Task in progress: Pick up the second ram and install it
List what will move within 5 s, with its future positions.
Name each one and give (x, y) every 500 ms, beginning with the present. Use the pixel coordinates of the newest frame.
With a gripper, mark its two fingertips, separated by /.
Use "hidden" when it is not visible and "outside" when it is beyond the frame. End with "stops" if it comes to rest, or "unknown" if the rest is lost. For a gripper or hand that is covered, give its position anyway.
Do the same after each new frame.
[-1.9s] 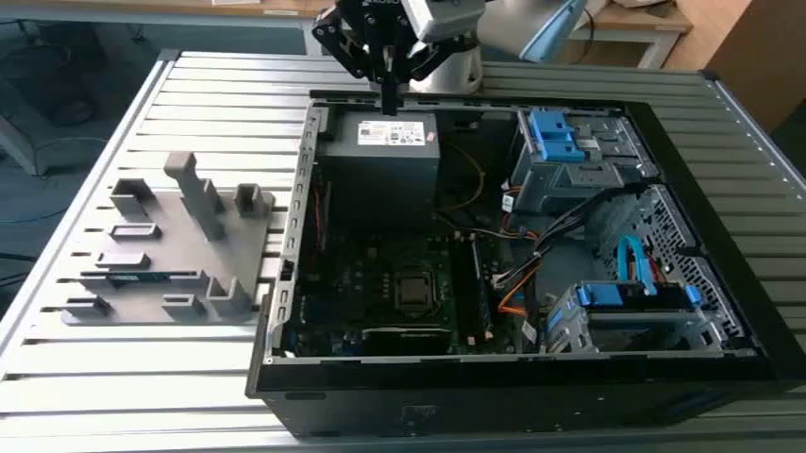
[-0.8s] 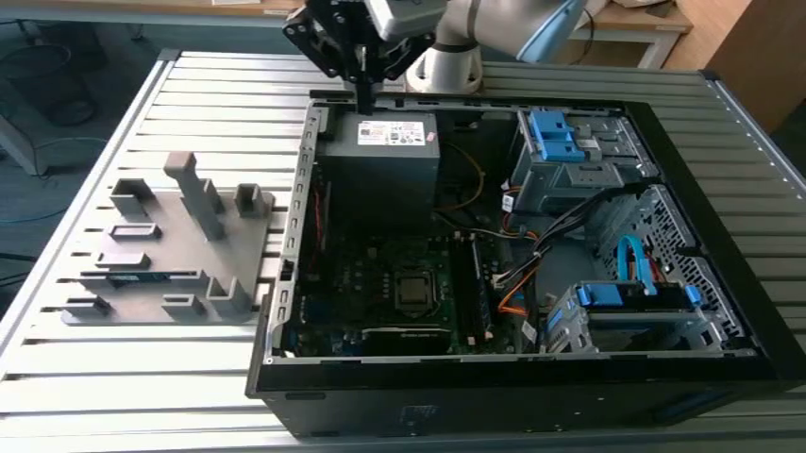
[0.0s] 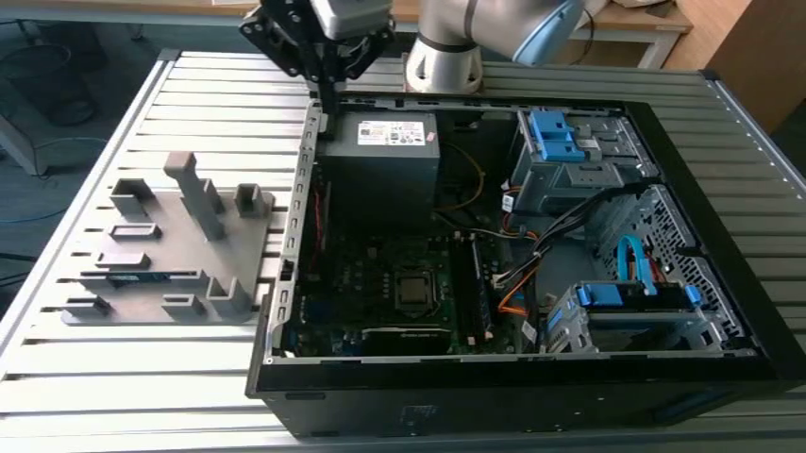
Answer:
gripper: (332, 108)/(332, 108) (312, 108)/(312, 108) (292, 107)/(292, 107) (274, 107)/(274, 107) (255, 107)/(254, 107) (238, 107)/(237, 107) (219, 107)/(219, 107) (202, 107)/(202, 107) (188, 107)/(188, 107) (176, 107)/(175, 107) (165, 107)/(165, 107)

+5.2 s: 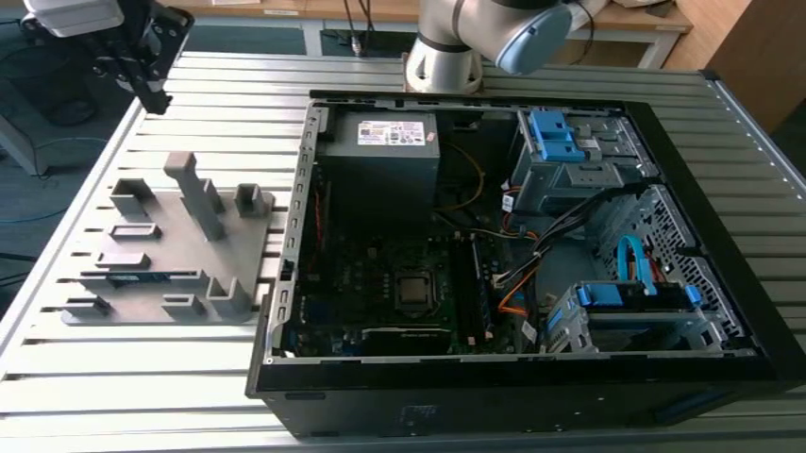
gripper: (161, 107)/(160, 107) (148, 107)/(148, 107) (138, 108)/(137, 108) (127, 118)/(126, 118) (116, 129)/(115, 129) (116, 144)/(115, 144) (118, 155)/(117, 155) (121, 165)/(121, 165) (124, 172)/(123, 172) (126, 177)/(126, 177) (129, 183)/(129, 183)

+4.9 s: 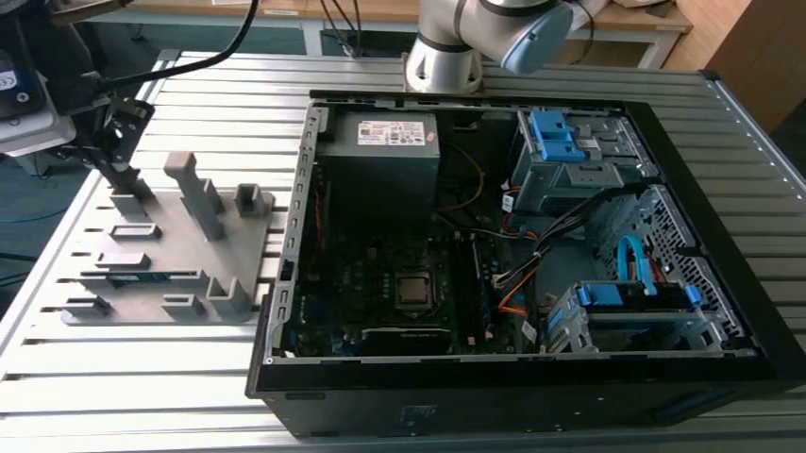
gripper: (128, 182)/(128, 182) (131, 188)/(130, 188) (133, 194)/(133, 194) (134, 199)/(134, 199) (135, 204)/(135, 204) (137, 209)/(137, 209) (138, 215)/(138, 215) (139, 223)/(139, 223) (141, 230)/(140, 230) (142, 235)/(142, 235) (139, 241)/(139, 241)

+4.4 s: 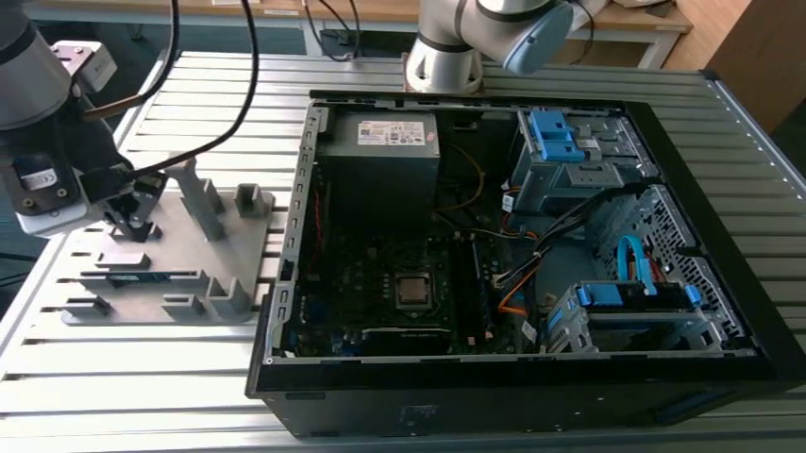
gripper: (142, 234)/(142, 234) (140, 240)/(140, 240) (140, 245)/(139, 245) (141, 251)/(141, 251) (142, 258)/(142, 258) stops

